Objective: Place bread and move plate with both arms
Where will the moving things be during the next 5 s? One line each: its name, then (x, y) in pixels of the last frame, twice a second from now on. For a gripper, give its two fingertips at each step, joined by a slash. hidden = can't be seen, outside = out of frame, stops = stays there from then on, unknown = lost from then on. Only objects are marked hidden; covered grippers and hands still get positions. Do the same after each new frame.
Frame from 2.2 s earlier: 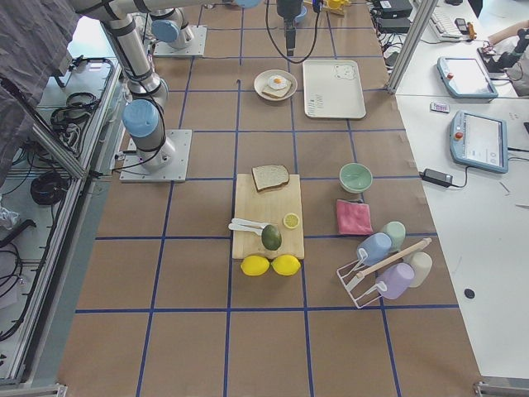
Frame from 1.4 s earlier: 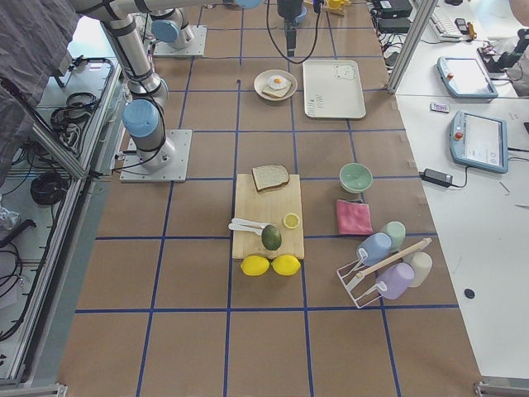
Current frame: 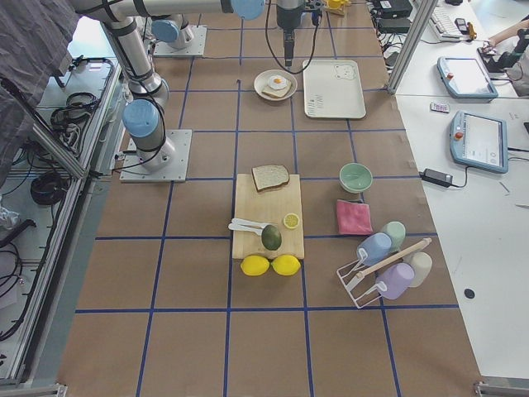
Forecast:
robot's right gripper: (288, 48)/(288, 65) (288, 49)/(288, 66) (287, 51)/(287, 68) (286, 53)/(286, 70) (285, 58)/(284, 75) (281, 103)/(280, 116) (271, 141)/(269, 155) (267, 155)/(267, 168) (269, 162)/(269, 174) (269, 169)/(269, 173) (269, 170)/(269, 171)

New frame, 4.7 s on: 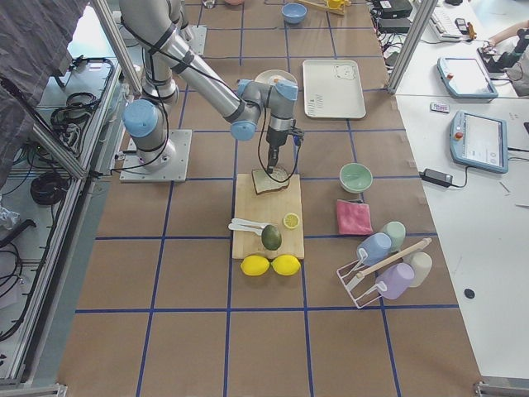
plain bread slice: (270, 179) (277, 171) (284, 160) (290, 125) (292, 100) (286, 91) (279, 82) stops
robot's left gripper: outside outside outside outside outside outside outside outside outside outside outside/(283, 4)
robot's right gripper: (269, 170)/(269, 173) (272, 168)/(272, 169) (282, 149)/(282, 150) (290, 113)/(290, 113) (289, 78)/(289, 79) (282, 65)/(281, 65) (278, 65)/(277, 66) (276, 66)/(276, 67) (281, 59)/(277, 68) (294, 50)/(292, 63) (291, 55)/(293, 69)

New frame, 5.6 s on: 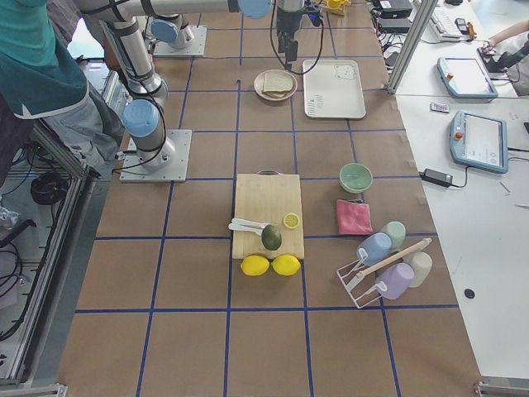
plain bread slice: (278, 83) (278, 83) (278, 83) (279, 82) (283, 81) (302, 75) (322, 69) (329, 76) (333, 79) stops
round cream plate: (275, 85) (275, 85) (275, 85) (277, 85) (280, 84) (299, 77) (319, 71) (327, 78) (331, 82) stops
bread slice with fried egg: (277, 86) (277, 86) (277, 86) (279, 86) (282, 85) (301, 78) (321, 72) (328, 80) (332, 84) stops
robot's left gripper: (281, 36)/(286, 45) (273, 58)/(278, 67) (268, 64)/(273, 73) (269, 71)/(269, 72) (272, 68)/(273, 68) (289, 59)/(290, 59) (311, 58)/(311, 58) (320, 66)/(320, 67) (319, 66)/(322, 68) (310, 40)/(318, 46) (287, 1)/(294, 9)

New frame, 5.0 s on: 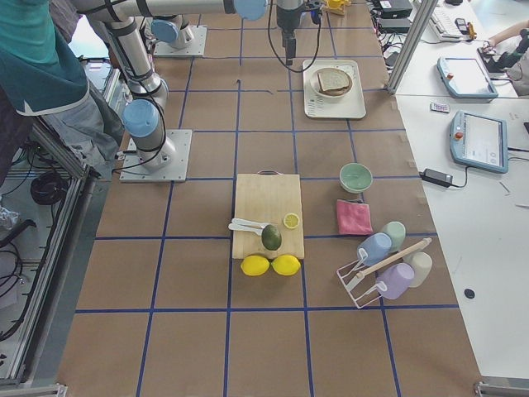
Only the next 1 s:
robot's left gripper: (286, 0)/(293, 8) outside outside

